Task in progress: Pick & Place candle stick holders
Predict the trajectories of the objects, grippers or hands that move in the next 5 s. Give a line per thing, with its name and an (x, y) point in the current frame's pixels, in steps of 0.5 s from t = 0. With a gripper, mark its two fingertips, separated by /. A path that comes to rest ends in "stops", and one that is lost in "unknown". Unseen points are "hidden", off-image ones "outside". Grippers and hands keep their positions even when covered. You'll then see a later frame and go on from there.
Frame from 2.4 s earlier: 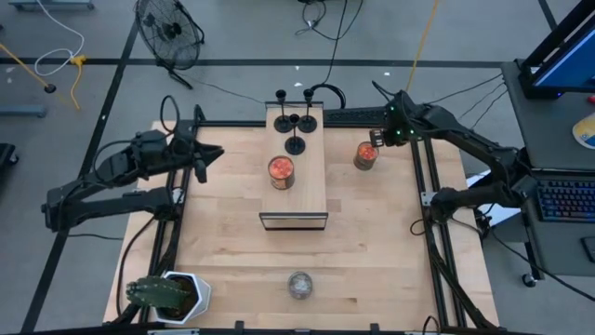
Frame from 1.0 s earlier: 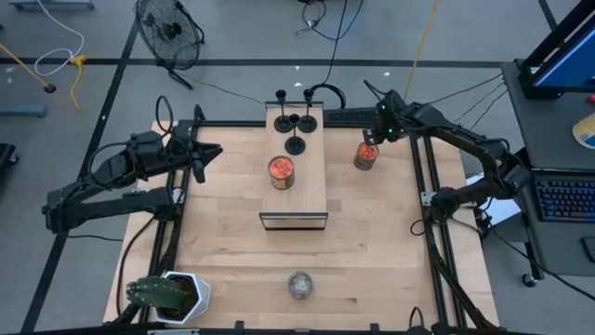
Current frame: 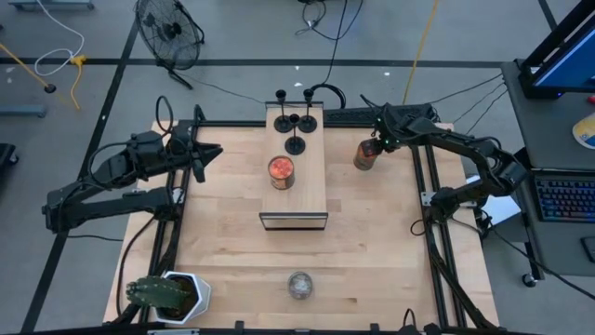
red candle in glass jar: (366, 155) (370, 155) (373, 154) (367, 148) (351, 152) (330, 163) (312, 174) (309, 173) stops
robot's right gripper: (371, 148)/(378, 146) (376, 149)/(376, 149) (381, 150)/(381, 150) (378, 138)/(378, 138) (354, 146)/(354, 146) (330, 159)/(330, 159) (317, 160)/(317, 160) (314, 160)/(314, 160) stops

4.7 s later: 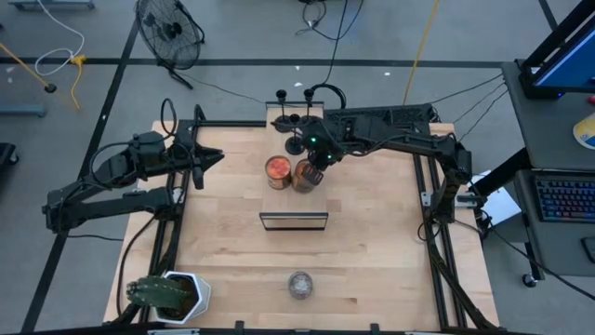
robot's left gripper: (223, 150)/(225, 154) (223, 150)/(225, 154) (223, 150)/(225, 154) (223, 150)/(225, 154) (224, 154)/(226, 158) (226, 161)/(226, 165) (232, 170)/(233, 173) (232, 167)/(233, 171) (210, 181)/(209, 186) (212, 192)/(210, 197) (220, 209)/(218, 214)
robot's right gripper: (310, 162)/(310, 161) (311, 160)/(311, 160) (310, 159)/(310, 158) (304, 156)/(307, 152) (319, 158)/(321, 155) (336, 174)/(337, 172) (333, 225)/(332, 224) (341, 248)/(341, 248) (326, 264)/(326, 264) (303, 269)/(303, 269) (314, 266)/(314, 266)

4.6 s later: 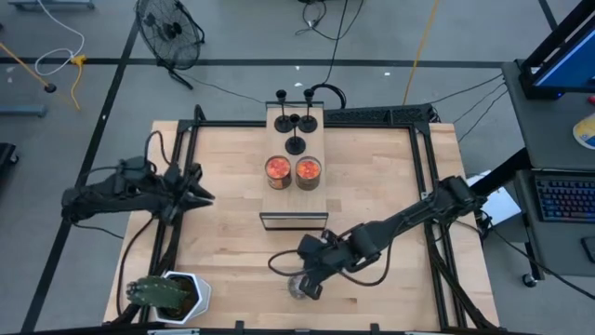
robot's left gripper: (215, 197)/(212, 202) (221, 208)/(218, 214) stops
robot's right gripper: (303, 269)/(303, 269) (311, 267)/(312, 266) (307, 271)/(314, 265) (303, 274)/(309, 269) stops

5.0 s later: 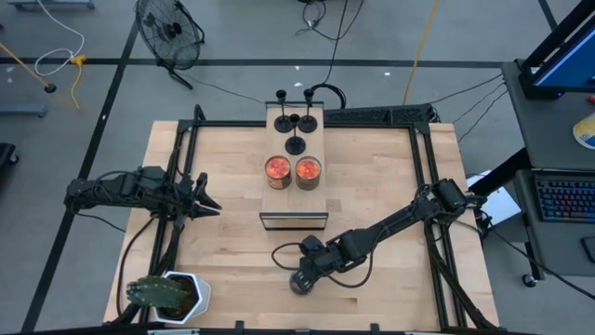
grey candle in glass jar: (301, 282) (297, 283) (296, 283) (296, 283) (296, 282) (296, 282) (297, 279) (300, 261) (300, 213) (297, 196) (297, 196)
robot's right gripper: (302, 274)/(306, 271) (304, 272)/(306, 271) (305, 272)/(306, 271) (305, 271)/(305, 271) (307, 270)/(307, 270) (308, 270)/(308, 270) (310, 269)/(310, 269) (312, 249)/(312, 249) (311, 193)/(311, 193) (305, 179)/(305, 179) (302, 181)/(302, 181)

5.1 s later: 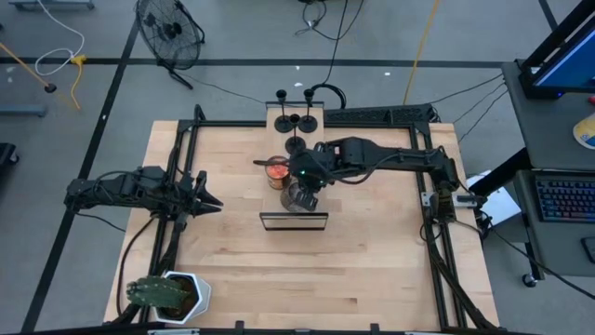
robot's right gripper: (302, 180)/(302, 180) (301, 181)/(302, 181) (293, 181)/(295, 178) (318, 185)/(318, 184) (320, 196)/(320, 196) (310, 195)/(310, 195) (323, 188)/(323, 188) (348, 192)/(348, 192) (365, 197)/(365, 197) (382, 190)/(382, 190) (385, 186)/(385, 186)

